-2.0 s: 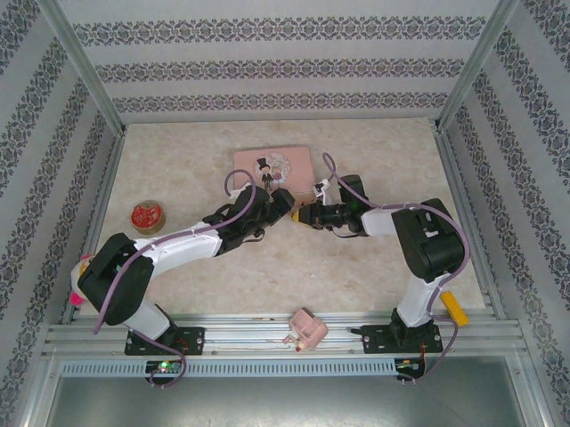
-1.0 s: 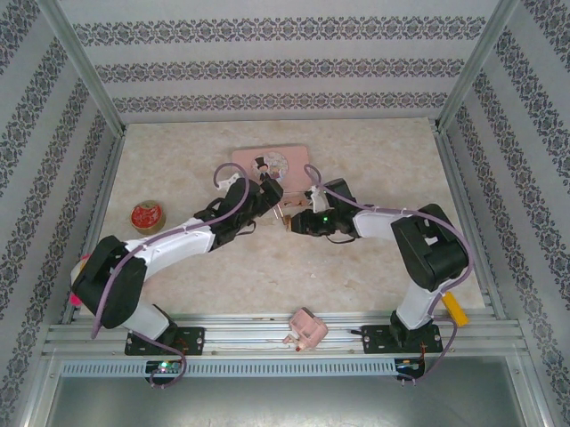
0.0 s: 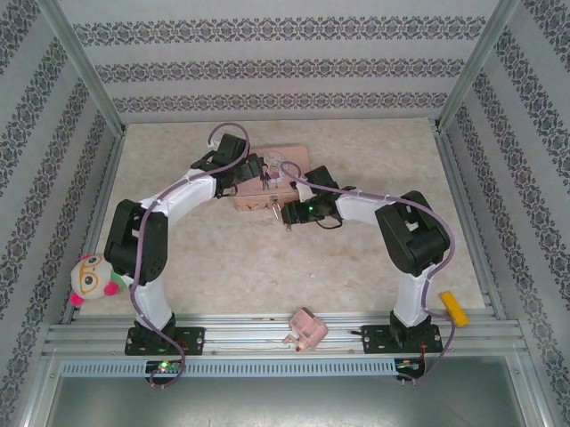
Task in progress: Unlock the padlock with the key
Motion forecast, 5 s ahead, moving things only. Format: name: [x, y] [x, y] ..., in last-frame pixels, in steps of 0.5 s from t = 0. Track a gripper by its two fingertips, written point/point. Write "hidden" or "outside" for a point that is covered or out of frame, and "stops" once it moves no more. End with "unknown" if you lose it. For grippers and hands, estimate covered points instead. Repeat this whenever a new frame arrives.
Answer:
pink tin box: [273, 178] [273, 178] [274, 178] [276, 181] [280, 185] [282, 188] stops
brass padlock: [280, 213] [280, 212] [282, 210] [288, 215] [294, 222] [295, 225] stops
small metal key: [289, 228] [290, 225] [292, 224] [297, 230] [301, 236] [300, 240] [296, 241] stops
robot's left gripper: [224, 177]/[252, 166] [230, 184]/[256, 175] [233, 197]/[256, 186] [241, 210]/[263, 198] [240, 210]/[267, 196] [237, 206]/[266, 195] [237, 206]/[266, 197] [238, 205]/[269, 201] [242, 207]/[272, 206] [242, 209]/[272, 210] [243, 209]/[273, 211]
robot's right gripper: [284, 218]/[295, 216] [281, 217]/[291, 214] [286, 216]/[293, 214] [292, 222]/[298, 221] [298, 229]/[304, 229] [296, 230]/[302, 232] stops

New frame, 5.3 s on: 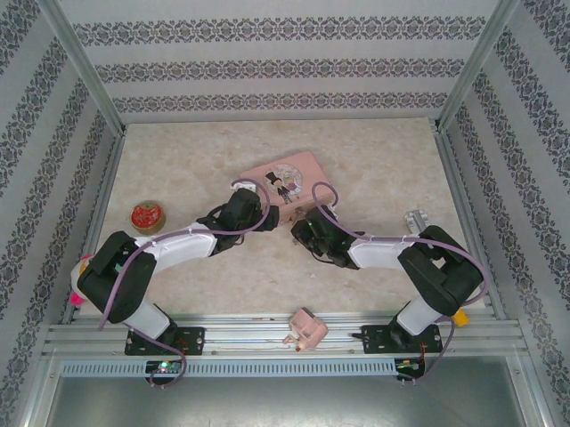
brass padlock: [298, 226] [298, 226] [298, 225] [300, 222] [300, 219] [304, 215] [305, 213] [305, 213] [306, 212] [308, 212] [312, 212]
small metal key: [295, 241] [295, 241] [294, 240] [295, 236] [295, 232] [298, 228] [300, 225] [300, 225] [301, 225] [304, 223] hidden
robot's left gripper: [242, 209]/[272, 211] [243, 209]/[272, 211] [242, 209]/[271, 212] [242, 209]/[271, 212] [243, 209]/[272, 212] [243, 209]/[272, 212] [241, 210]/[270, 212] [242, 190]/[271, 187] [239, 202]/[268, 200] stops
robot's right gripper: [296, 229]/[301, 233] [296, 228]/[300, 232] [296, 227]/[300, 232] [296, 223]/[300, 228] [298, 219]/[302, 224] [302, 216]/[305, 221] [304, 212]/[307, 217] [304, 213]/[308, 218] [305, 212]/[308, 217] [307, 209]/[309, 214] [310, 207]/[312, 212]

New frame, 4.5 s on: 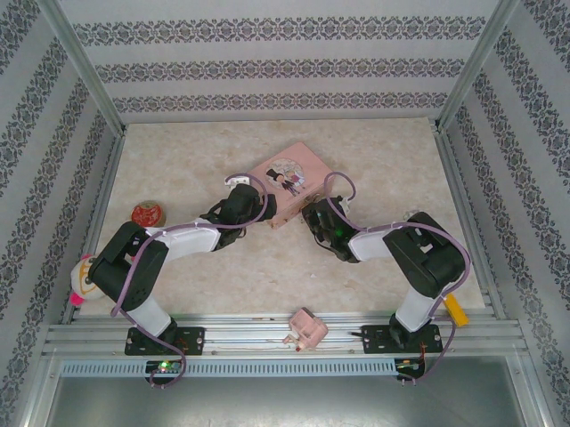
brass padlock: [308, 212] [312, 212] [321, 214] [330, 217] [346, 231] [353, 245] [345, 247] [338, 244] stops
small metal key: [304, 223] hidden hidden hidden [357, 249] [357, 256] [348, 258] [341, 255] stops
robot's left gripper: [239, 203]/[268, 200] [239, 203]/[268, 200] [239, 203]/[265, 200] [219, 202]/[242, 195] [227, 198]/[250, 184] [248, 205]/[264, 192] [251, 200]/[267, 187] [249, 201]/[267, 186] [247, 197]/[265, 183] [242, 197]/[260, 183] [244, 198]/[261, 186]
robot's right gripper: [307, 209]/[309, 214] [309, 207]/[312, 212] [313, 204]/[316, 209] [325, 204]/[328, 209] [346, 224]/[352, 227] [355, 245]/[362, 246] [343, 251]/[350, 251] [330, 247]/[344, 246] [335, 209]/[353, 212] [324, 162]/[340, 165] [315, 164]/[328, 167]

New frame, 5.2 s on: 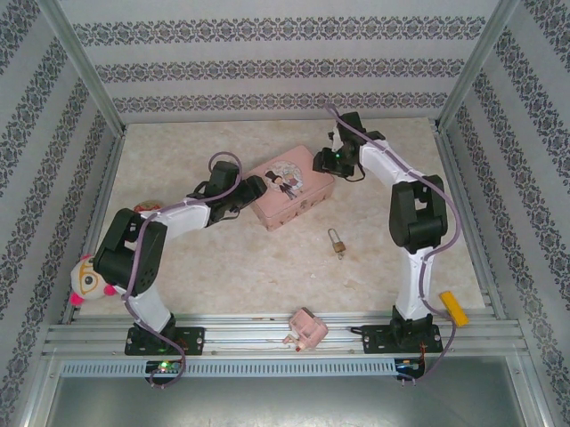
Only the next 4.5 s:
robot's left gripper: [247, 197]/[262, 187] [244, 189]/[256, 181] [239, 185]/[253, 177] [221, 166]/[245, 153] [167, 181]/[198, 169] [145, 202]/[179, 193] [160, 206]/[191, 204] [169, 203]/[198, 204] [173, 195]/[202, 197] [174, 195]/[203, 197]
robot's right gripper: [316, 170]/[328, 173] [314, 183]/[326, 186] [307, 192]/[321, 197] [322, 180]/[339, 186] [359, 183]/[389, 192] [381, 191]/[415, 200] [371, 198]/[404, 199] [366, 199]/[398, 198] [372, 201]/[403, 202] [366, 192]/[395, 191]

